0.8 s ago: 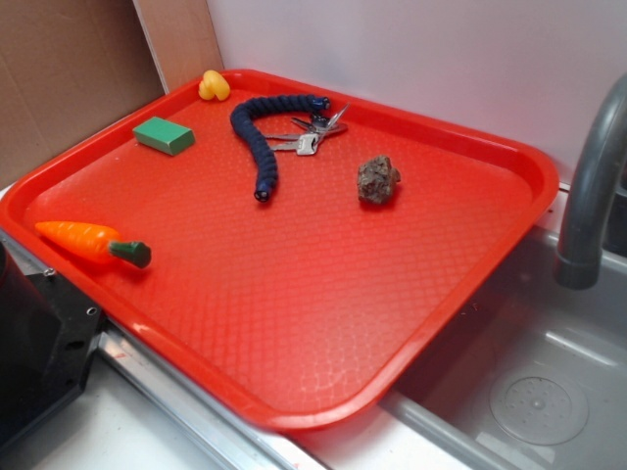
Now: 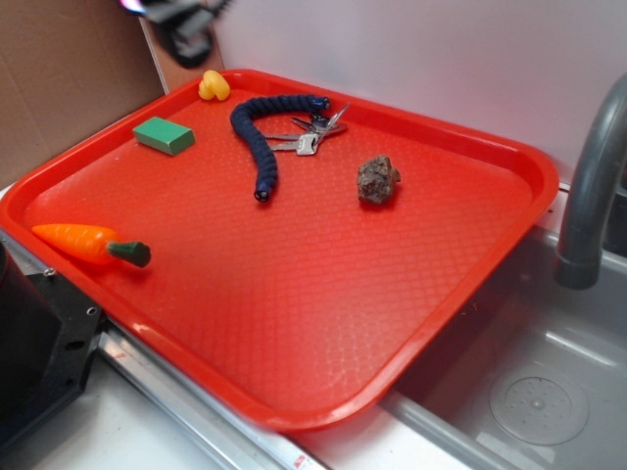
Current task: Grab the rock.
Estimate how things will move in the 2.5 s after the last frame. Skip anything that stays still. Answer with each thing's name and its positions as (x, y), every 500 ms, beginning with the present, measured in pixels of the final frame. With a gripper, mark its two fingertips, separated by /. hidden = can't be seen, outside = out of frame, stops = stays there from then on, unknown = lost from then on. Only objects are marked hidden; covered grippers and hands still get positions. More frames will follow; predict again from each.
brown rough rock: (377, 180) hidden hidden (385, 182) (380, 178) (257, 111)
black robot gripper: (194, 62)/(168, 35) (276, 131)/(258, 88) (358, 200)/(347, 141) (395, 226)/(388, 177) (394, 220)/(384, 173) (280, 137)/(258, 103)

